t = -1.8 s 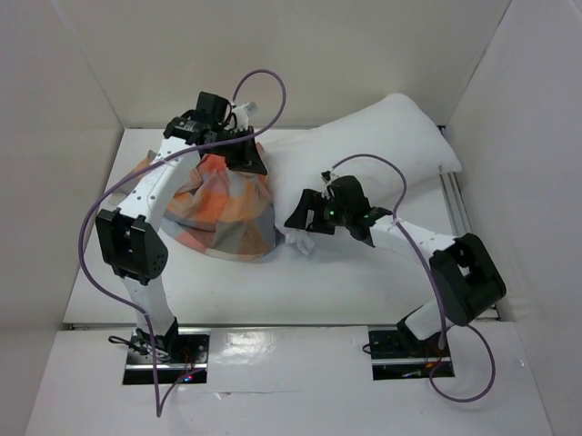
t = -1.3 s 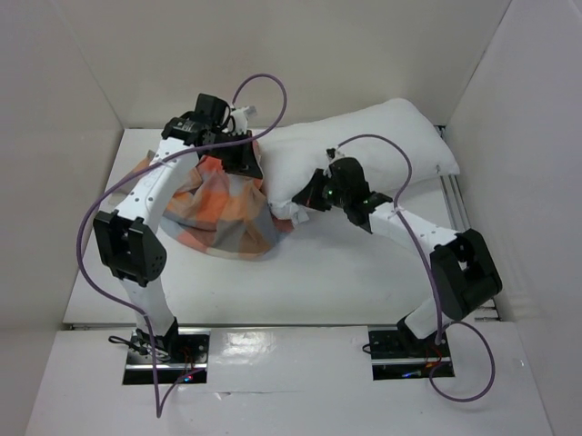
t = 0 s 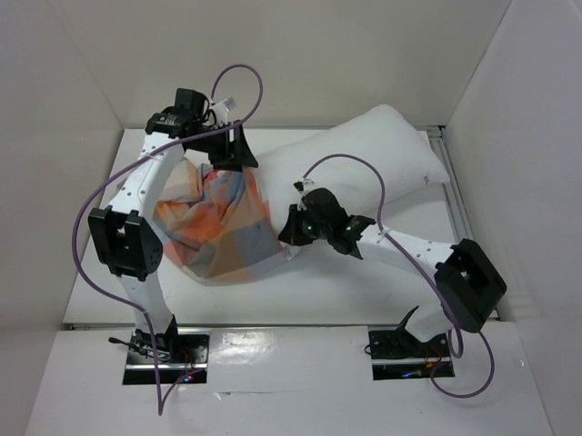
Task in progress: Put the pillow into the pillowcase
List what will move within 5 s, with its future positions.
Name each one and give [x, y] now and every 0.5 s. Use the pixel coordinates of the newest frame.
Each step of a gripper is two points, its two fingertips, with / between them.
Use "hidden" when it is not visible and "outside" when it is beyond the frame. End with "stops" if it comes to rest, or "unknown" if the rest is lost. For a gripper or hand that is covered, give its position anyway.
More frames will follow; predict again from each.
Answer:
white pillow: [344, 173] [344, 175] [344, 175] [349, 180] [361, 189] [375, 201] [376, 203] [376, 203] [375, 203] [372, 204] [368, 207]
orange checked pillowcase: [209, 219] [210, 221] [211, 221] [215, 216] [219, 210] [221, 205] [221, 204] [219, 204] [212, 204] stops
robot's left gripper: [243, 169]/[257, 165] [216, 175]/[235, 170] [239, 172]/[239, 172] [252, 137]/[252, 137] [303, 142]/[303, 142] [279, 135]/[298, 129] [251, 141]/[267, 139] [282, 172]/[282, 172] [237, 163]/[237, 163] [242, 165]/[242, 165] [245, 165]/[245, 165]
robot's right gripper: [280, 237]/[280, 237] [282, 251]/[282, 251] [282, 251]/[282, 251] [285, 256]/[285, 256] [276, 266]/[287, 261] [293, 239]/[315, 232] [307, 162]/[336, 164] [315, 174]/[343, 175] [283, 190]/[312, 183] [307, 188]/[307, 188] [296, 196]/[296, 196]

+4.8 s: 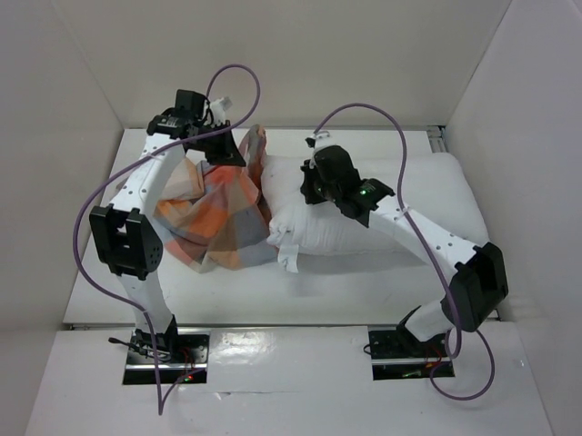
white pillow: [370, 205] [367, 209] [364, 207] [363, 192] [360, 185] [357, 187] [356, 194] [356, 194] [356, 194] [355, 198] [352, 209]
orange checked pillowcase: [208, 204] [209, 204] [210, 204] [215, 207] [216, 211] [213, 210] [211, 210] [211, 215] [211, 215] [212, 215] [217, 216]
robot's left gripper: [245, 164]/[245, 164] [244, 164]/[244, 164] [245, 165]/[245, 165] [247, 177]/[247, 177] [252, 182]/[252, 182] [247, 155]/[247, 155] [280, 167]/[283, 165] [236, 132]/[244, 128] [253, 148]/[268, 146] [269, 170]/[269, 170] [277, 150]/[277, 150]
robot's right gripper: [303, 189]/[303, 189] [310, 192]/[310, 192] [300, 194]/[300, 194] [297, 160]/[297, 160] [284, 164]/[284, 164] [278, 188]/[278, 188] [269, 199]/[269, 199] [262, 210]/[287, 201] [282, 177]/[315, 172] [304, 184]/[308, 183] [302, 202]/[302, 202]

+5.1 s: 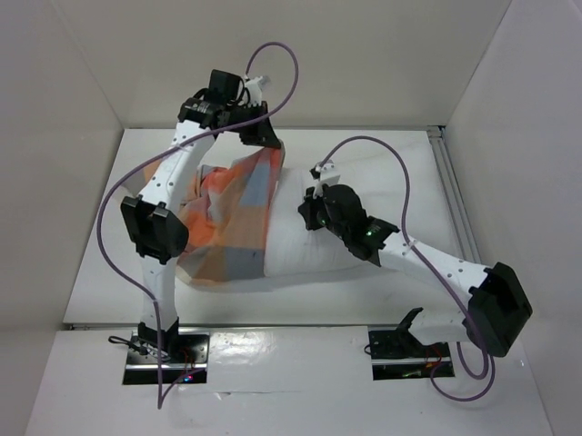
white pillow: [351, 212] [353, 219] [350, 209] [350, 210] [350, 210] [350, 210] [344, 209] [338, 208] stops
orange checked pillowcase: [218, 216] [215, 197] [204, 201] [202, 199] [201, 199] [201, 199] [202, 207] [204, 216] [212, 220] stops
robot's left gripper: [281, 146]/[281, 146] [302, 160]/[313, 160] [234, 150]/[242, 150] [233, 261]/[252, 258] [236, 260]/[251, 255] [245, 249]/[245, 249] [293, 253]/[293, 253] [266, 229]/[277, 229] [243, 150]/[257, 147] [255, 160]/[271, 159] [256, 166]/[256, 166]
robot's right gripper: [299, 208]/[299, 208] [301, 194]/[301, 194] [299, 179]/[299, 179] [283, 186]/[310, 184] [290, 212]/[322, 202] [307, 228]/[329, 221] [306, 218]/[306, 218] [303, 222]/[303, 222] stops

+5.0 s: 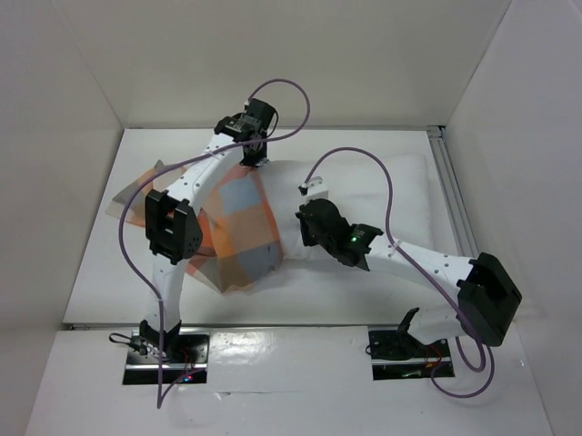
white pillow: [338, 208] [372, 225] [379, 231] [376, 231] [374, 229] [372, 228] [367, 224] [350, 228] [327, 216] [316, 180] [315, 166]
orange checked pillowcase: [212, 220] [238, 180] [250, 173] [254, 175] [256, 172] [255, 171] [251, 169] [225, 191] [191, 222] [192, 208] [204, 180]
robot's left gripper: [256, 165]/[256, 165] [335, 148]/[335, 148] [338, 168]/[338, 168] [320, 161]/[345, 158] [225, 184]/[249, 177] [252, 223]/[270, 212] [284, 203]/[284, 203] [255, 196]/[255, 196] [258, 180]/[258, 180] [239, 125]/[262, 118] [185, 127]/[204, 118]
robot's right gripper: [304, 226]/[304, 226] [312, 223]/[312, 223] [313, 223]/[313, 223] [315, 214]/[315, 214] [308, 204]/[339, 198] [342, 233]/[376, 239] [360, 246]/[360, 246] [359, 214]/[359, 214] [339, 183]/[339, 183] [336, 121]/[364, 126] [325, 111]/[357, 112]

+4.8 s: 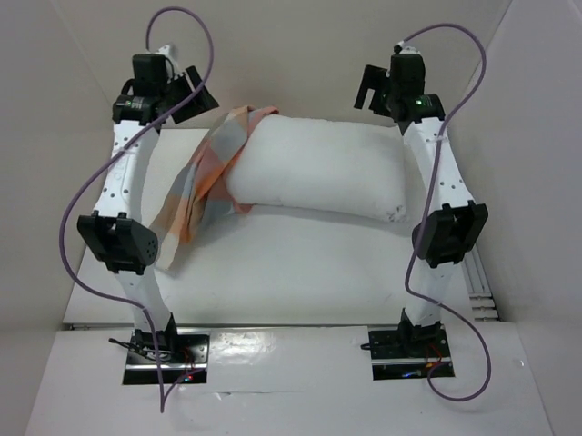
white pillow: [315, 166] [315, 166] [318, 167] [324, 172] [331, 174] [329, 174] [329, 174] [328, 174] [317, 180] [301, 192] [298, 192]
orange checked pillowcase: [204, 179] [205, 181] [207, 179] [208, 164] [207, 180] [200, 183] [201, 182] [203, 181] [211, 178] [211, 190] [199, 189]
robot's left gripper: [200, 112]/[219, 104] [186, 179]/[208, 171] [196, 181]/[196, 181] [159, 127]/[159, 127] [155, 158]/[173, 148] [243, 146]/[265, 146] [237, 174]/[258, 175] [243, 179]/[243, 179] [301, 164]/[301, 164] [290, 177]/[290, 177] [268, 153]/[284, 155]
robot's right gripper: [357, 101]/[387, 107] [275, 165]/[303, 159] [292, 162]/[292, 162] [304, 171]/[304, 171] [311, 179]/[311, 179] [307, 171]/[338, 169] [379, 161]/[409, 171] [379, 177]/[380, 177] [345, 176]/[345, 176] [342, 185]/[342, 185] [345, 185]/[345, 185]

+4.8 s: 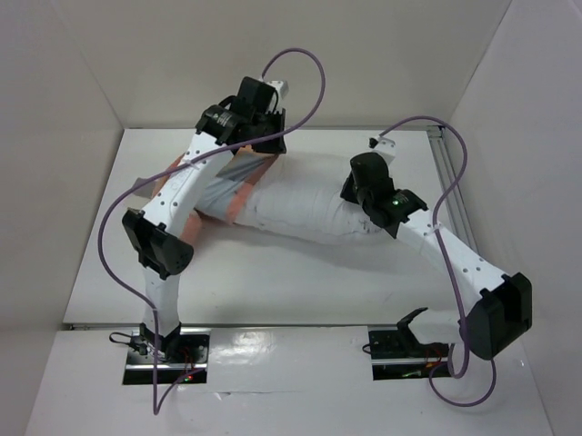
white pillow: [297, 195] [299, 189] [301, 188] [302, 190] [302, 190] [302, 186] [300, 189] [304, 217] [303, 227] [295, 202] [295, 202]
orange checked pillowcase: [202, 190] [195, 187] [194, 186] [195, 186] [195, 186] [198, 183] [202, 191] [196, 219] [189, 230] [186, 203] [190, 197]
robot's left gripper: [286, 151]/[286, 151] [236, 168]/[255, 167] [211, 247]/[227, 239] [209, 260]/[230, 244] [214, 240]/[222, 233] [236, 212]/[236, 212] [287, 224]/[287, 224] [271, 181]/[271, 181] [265, 162]/[265, 162] [234, 136]/[252, 131] [228, 158]/[249, 160]
robot's right gripper: [347, 185]/[347, 185] [334, 184]/[349, 187] [320, 171]/[352, 176] [320, 171]/[352, 173] [334, 196]/[366, 196] [342, 222]/[355, 223] [338, 217]/[338, 217] [359, 200]/[359, 200] [363, 184]/[363, 184] [340, 134]/[370, 139] [374, 183]/[404, 195]

